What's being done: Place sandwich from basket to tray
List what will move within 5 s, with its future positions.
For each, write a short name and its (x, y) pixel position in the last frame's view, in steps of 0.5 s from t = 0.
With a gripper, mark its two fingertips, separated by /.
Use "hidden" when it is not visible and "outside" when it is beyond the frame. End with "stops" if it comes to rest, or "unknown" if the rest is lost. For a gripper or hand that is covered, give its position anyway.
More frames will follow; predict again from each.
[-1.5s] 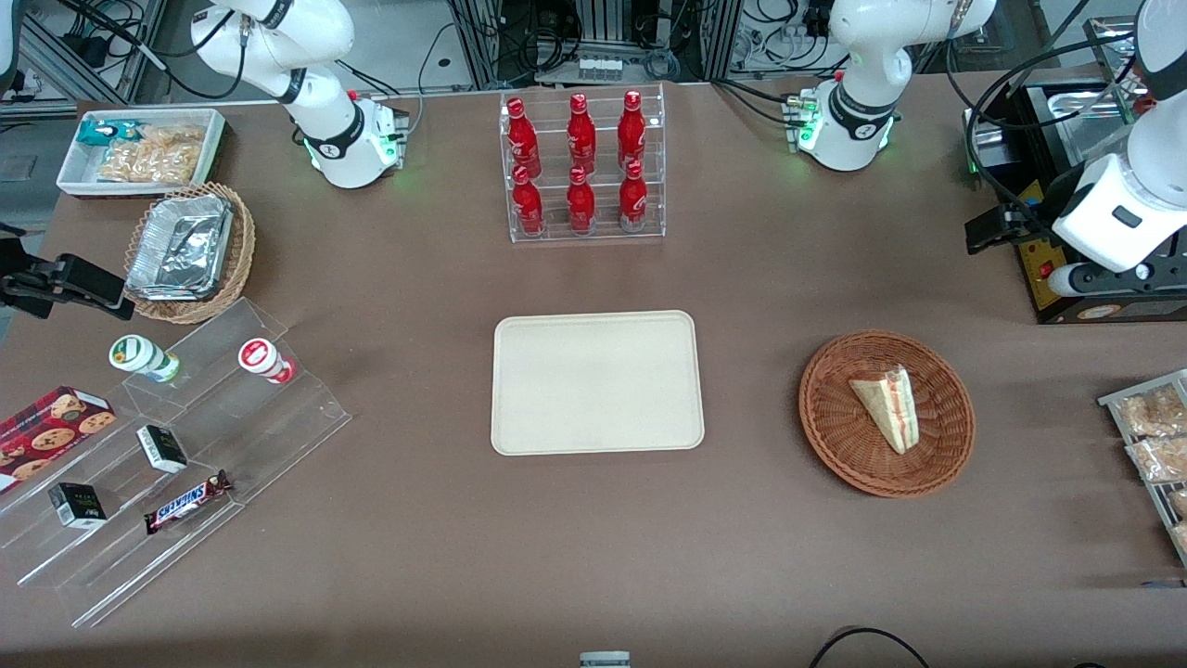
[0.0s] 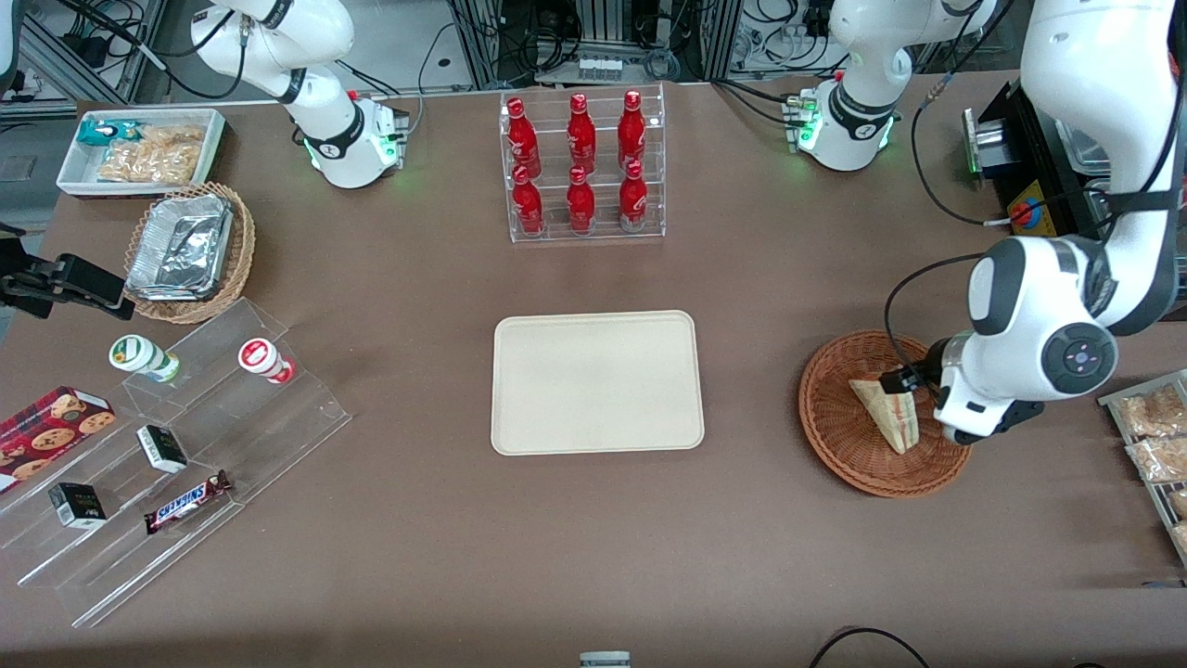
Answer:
wedge sandwich: (887, 406) (887, 406) (885, 409) (861, 415) (724, 392) (671, 384) (626, 378) (605, 375) stops
gripper: (889, 377)/(939, 354) (865, 402)/(909, 378) (875, 397)/(890, 389) (864, 396)/(873, 392) (716, 348)/(725, 348) (631, 339)/(640, 339) (606, 351)/(618, 350) (594, 366)/(636, 362) (679, 394)/(735, 377) (911, 340)/(982, 326) (993, 269)/(1071, 255)

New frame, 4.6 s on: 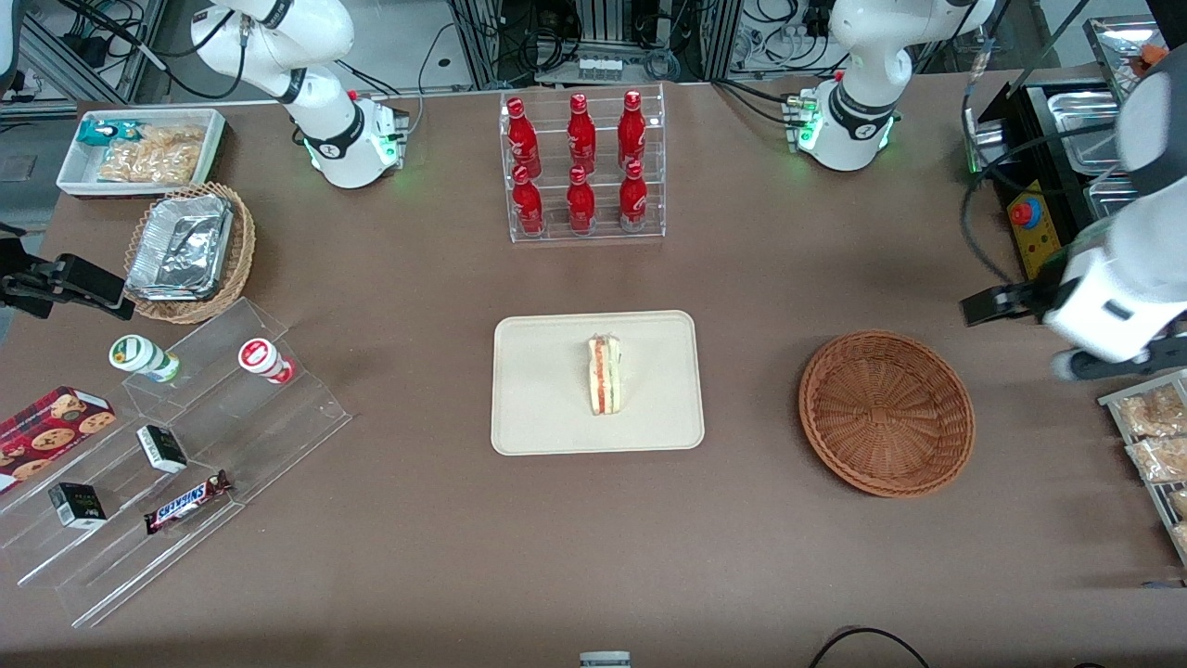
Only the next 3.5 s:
gripper: (970, 318)/(1044, 305) (994, 261)/(1073, 246) (991, 259)/(1071, 245) (983, 254)/(1062, 241) (969, 238)/(1051, 226) (953, 250)/(1030, 242) stops

